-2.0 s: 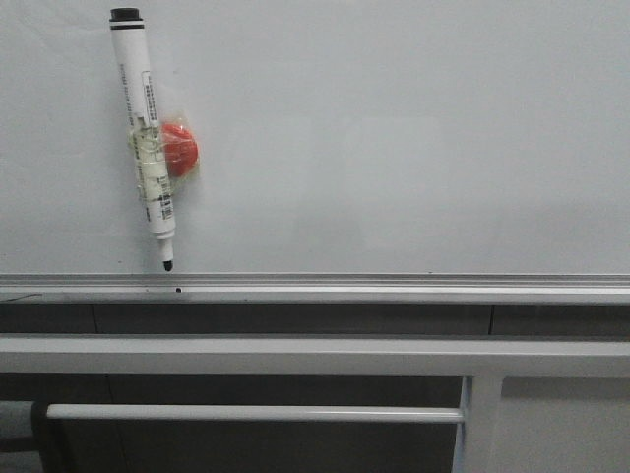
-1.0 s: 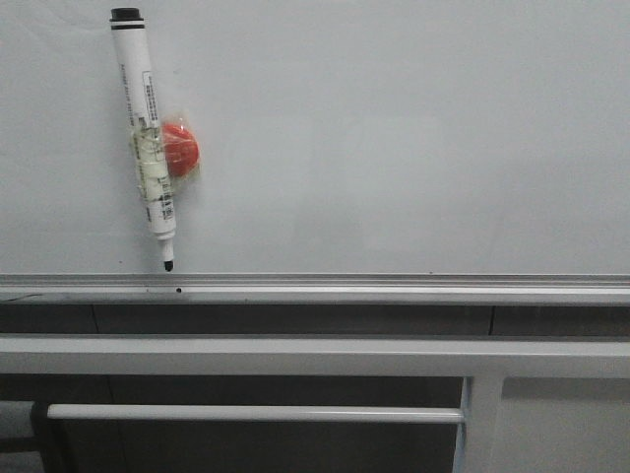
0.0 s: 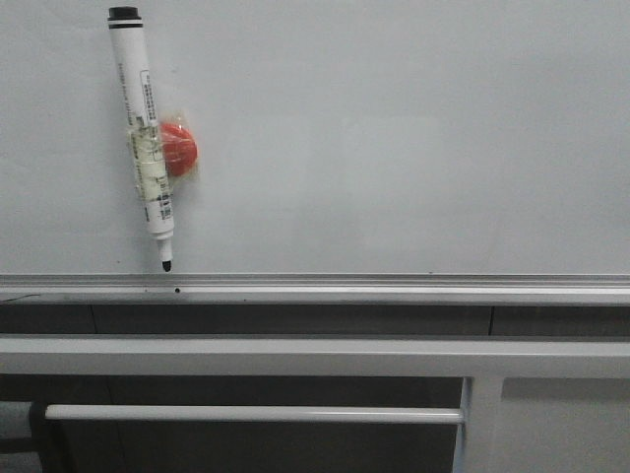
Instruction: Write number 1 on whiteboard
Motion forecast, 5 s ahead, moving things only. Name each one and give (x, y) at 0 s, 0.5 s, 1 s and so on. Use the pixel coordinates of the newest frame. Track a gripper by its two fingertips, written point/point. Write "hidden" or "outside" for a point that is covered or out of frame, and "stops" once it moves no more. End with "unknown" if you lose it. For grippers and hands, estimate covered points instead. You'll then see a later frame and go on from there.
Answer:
white marker with taped red magnet: (147, 139) (147, 139) (147, 139) (147, 139) (147, 139) (147, 139) (147, 139) (147, 139) (147, 139) (146, 148) (144, 169)
left gripper: outside outside outside outside outside outside (126, 278)/(164, 284) (131, 256)/(176, 261) (138, 219)/(197, 223) (142, 208)/(200, 212) (139, 235)/(177, 241)

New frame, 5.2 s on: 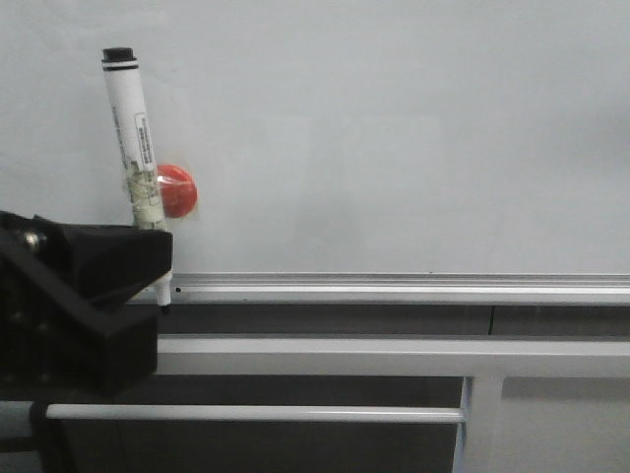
white marker with taped red magnet: (143, 177) (168, 194) (164, 227) (209, 237) (230, 247) (236, 255) (238, 249) (262, 190) (358, 156) (484, 124) (494, 48)
left gripper: (138, 246)/(168, 252) (152, 256)/(177, 278) (129, 276)/(150, 306) (165, 272)/(180, 309) (197, 258)/(213, 299) (206, 260)/(221, 304) (205, 246)/(224, 304) (143, 197)/(175, 242) (63, 161)/(98, 179) (19, 140)/(42, 152) (0, 112)/(17, 119)
right gripper: outside outside (502, 209)/(515, 171) (332, 250)/(369, 165) (245, 219)/(290, 153) (221, 229)/(263, 177) (232, 211)/(257, 179) (260, 144)/(285, 125) (380, 104)/(402, 94) (538, 84)/(556, 73) (547, 19)/(568, 17)

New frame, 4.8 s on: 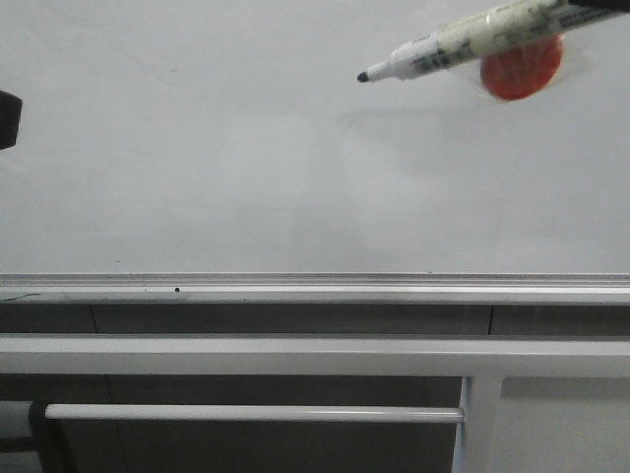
white marker with taped red magnet: (512, 28) (468, 78) (423, 129) (358, 157) (292, 184) (263, 195) (263, 195) (265, 197) (262, 171) (257, 148) (214, 112)
left gripper: (0, 113)/(19, 121) (0, 110)/(14, 116) (0, 106)/(9, 111) (53, 130)/(73, 191) (106, 153)/(138, 271) (157, 153)/(190, 300) (195, 145)/(216, 280) (224, 176)/(235, 290) (216, 154)/(236, 251) (206, 145)/(230, 216) (171, 139)/(201, 183)
right gripper: (573, 0)/(591, 0) (508, 46)/(534, 42) (444, 93)/(476, 85) (375, 110)/(406, 104) (306, 128)/(335, 123) (274, 136)/(304, 131) (273, 136)/(302, 131) (275, 138)/(305, 133) (275, 112)/(304, 108) (272, 89)/(301, 85) outside

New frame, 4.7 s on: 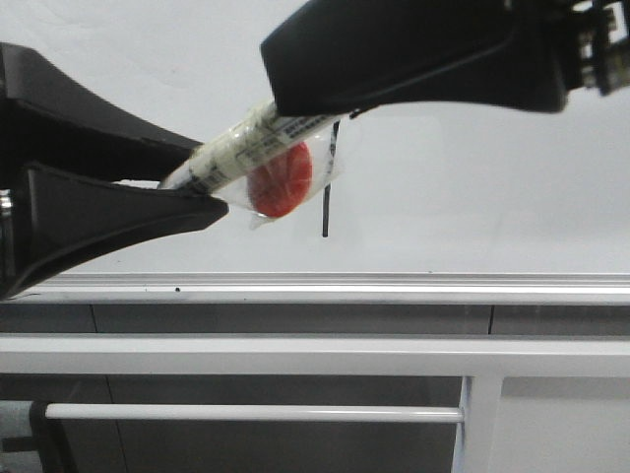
white marker with taped red magnet: (256, 142) (185, 93) (127, 58) (117, 84) (106, 109) (96, 89) (99, 85) (95, 102) (75, 110) (55, 119) (59, 126)
left gripper: (204, 151)/(227, 208) (150, 132)/(183, 166) (105, 123)/(146, 138) (97, 159)/(138, 170) (90, 195)/(130, 203) (85, 179)/(127, 187) (91, 171)/(132, 180) (89, 184)/(131, 193) (71, 185)/(114, 194) (52, 186)/(97, 195) (55, 191)/(100, 197)

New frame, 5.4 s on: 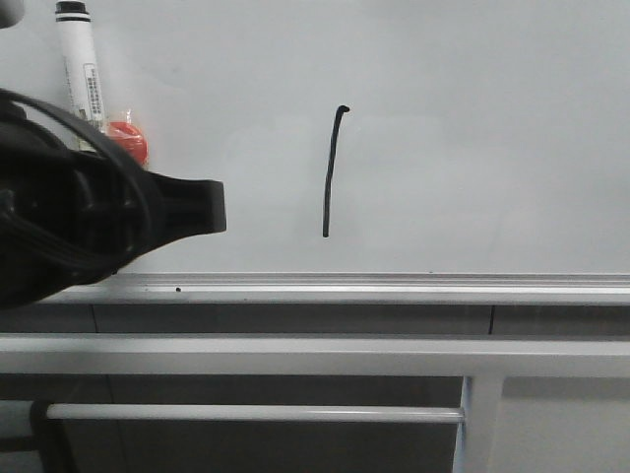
white marker with taped red magnet: (92, 131) (108, 117) (111, 120) (115, 125) stops
left gripper: (84, 197)/(128, 202) (100, 189)/(144, 195) (99, 191)/(151, 196) (79, 194)/(160, 203) (37, 190)/(108, 212) (34, 181)/(86, 208) outside outside outside outside outside

